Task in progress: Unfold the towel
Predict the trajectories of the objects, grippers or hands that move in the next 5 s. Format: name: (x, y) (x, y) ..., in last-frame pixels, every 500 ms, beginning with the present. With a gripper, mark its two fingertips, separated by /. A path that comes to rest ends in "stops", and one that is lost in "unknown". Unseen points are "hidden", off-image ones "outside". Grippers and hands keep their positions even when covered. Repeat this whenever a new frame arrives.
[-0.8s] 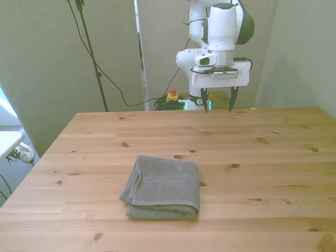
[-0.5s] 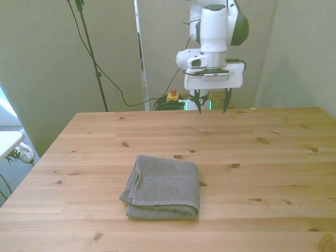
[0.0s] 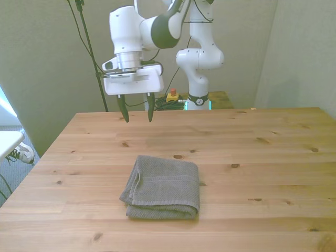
gray towel: (163, 188) (163, 188) (163, 188) (163, 188) (164, 188) (164, 187) (167, 187) (175, 188) (189, 188) (201, 188) (218, 188)
gripper: (129, 120)/(149, 119) (108, 143)/(128, 140) (134, 159)/(156, 153) (135, 164)/(157, 157) (140, 164)/(158, 158) (139, 162)/(157, 155) (156, 151)/(156, 151) (195, 151)/(195, 151) (226, 150)/(226, 150) (242, 148)/(242, 148) (260, 156)/(260, 156)

